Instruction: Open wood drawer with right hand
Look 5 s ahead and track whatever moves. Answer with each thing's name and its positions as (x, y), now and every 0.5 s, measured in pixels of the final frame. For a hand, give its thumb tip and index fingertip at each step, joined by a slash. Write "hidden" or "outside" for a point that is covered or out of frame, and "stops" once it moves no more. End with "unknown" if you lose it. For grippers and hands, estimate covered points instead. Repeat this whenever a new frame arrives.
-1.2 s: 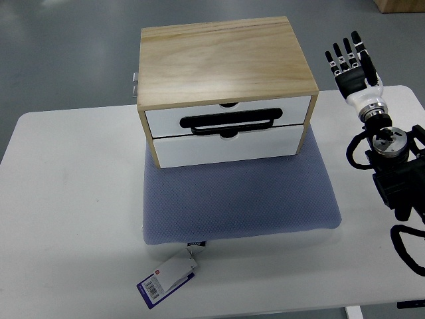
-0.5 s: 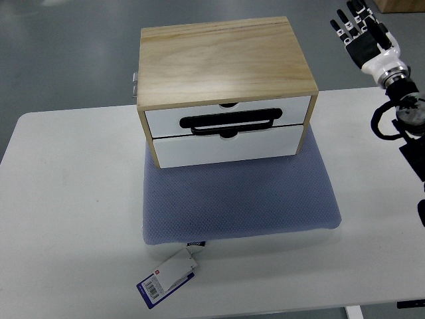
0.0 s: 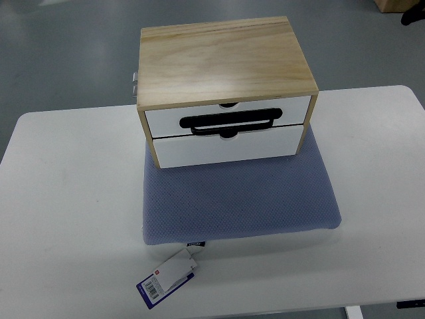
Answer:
white-fronted wooden drawer with black handle: (228, 114) (228, 114) (228, 114) (228, 114) (228, 114) (229, 115) (229, 121) (233, 129) (237, 138) (236, 138) (236, 132)
black and white robot hand: outside outside (223, 140)/(187, 103) (234, 150)/(203, 115) (243, 156)/(215, 122) (249, 163)/(222, 133) (252, 174)/(222, 142) (263, 190)/(226, 157) (274, 207)/(232, 174) (274, 206)/(230, 174) (277, 189)/(236, 152)

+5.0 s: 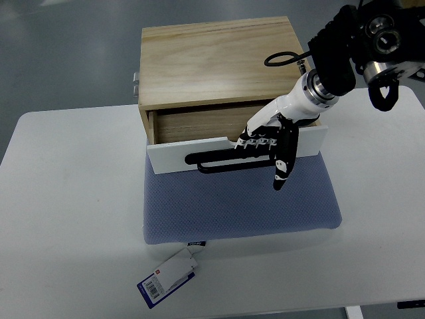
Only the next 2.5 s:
black and white robot hand: (277, 189)/(236, 152) (274, 146)/(226, 113) (286, 90)/(242, 45) outside outside (369, 37)/(357, 17)

